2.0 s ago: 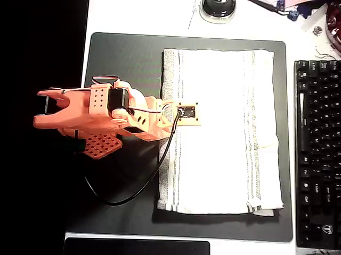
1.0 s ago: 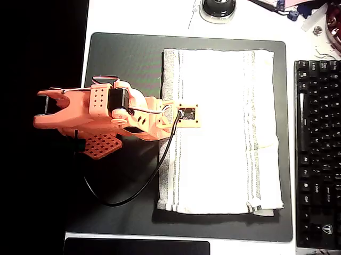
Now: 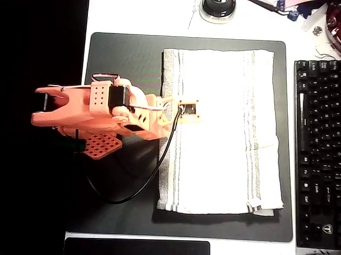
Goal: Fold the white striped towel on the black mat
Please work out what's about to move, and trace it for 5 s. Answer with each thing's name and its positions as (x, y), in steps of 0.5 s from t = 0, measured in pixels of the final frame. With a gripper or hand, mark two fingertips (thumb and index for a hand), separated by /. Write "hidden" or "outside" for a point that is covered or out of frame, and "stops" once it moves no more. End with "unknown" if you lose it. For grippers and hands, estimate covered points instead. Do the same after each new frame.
white striped towel: (220, 132) (220, 132) (220, 132) (220, 132) (220, 132) (220, 131) (220, 126) (220, 125) (220, 126) (221, 130) (221, 151)
orange robot gripper: (163, 127)/(163, 121) (179, 108)/(178, 96) (195, 88)/(194, 70) (211, 69)/(209, 45) (212, 67)/(210, 48) (213, 60)/(212, 53) (215, 52)/(214, 46) (216, 57)/(215, 52) (217, 62)/(215, 56) (224, 71)/(223, 65) (228, 120)/(229, 114)
human hand: outside outside outside (44, 202)/(67, 181) (49, 209)/(73, 188) (42, 209)/(65, 188) (24, 209)/(48, 186) (31, 225)/(55, 204) (27, 228)/(53, 206) (19, 247)/(44, 228) outside

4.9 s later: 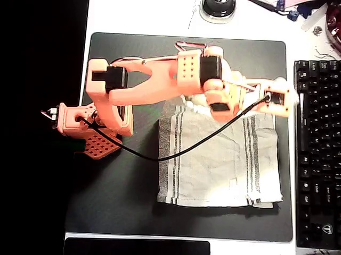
white striped towel: (222, 148) (220, 162) (219, 171) (218, 171) (218, 171) (218, 171) (218, 171) (212, 172) (227, 172) (241, 171) (244, 171)
orange robot gripper: (231, 110)/(232, 104) (217, 161)/(219, 155) (205, 183)/(209, 175) (195, 162)/(200, 149) (184, 154)/(190, 139) (171, 165)/(177, 154) (157, 176)/(165, 170) (157, 172)/(161, 168) (193, 163)/(198, 159) (248, 164)/(252, 159) (256, 167)/(261, 161)

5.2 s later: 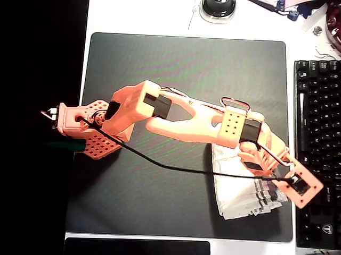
orange robot gripper: (259, 169)/(264, 162) (253, 150)/(257, 143) (248, 138)/(251, 131) (248, 148)/(251, 142) (249, 159)/(252, 153) (248, 174)/(251, 168) (237, 181)/(240, 176) (214, 168)/(217, 163) (184, 145)/(185, 140) (166, 130)/(166, 124) (163, 127)/(163, 122)

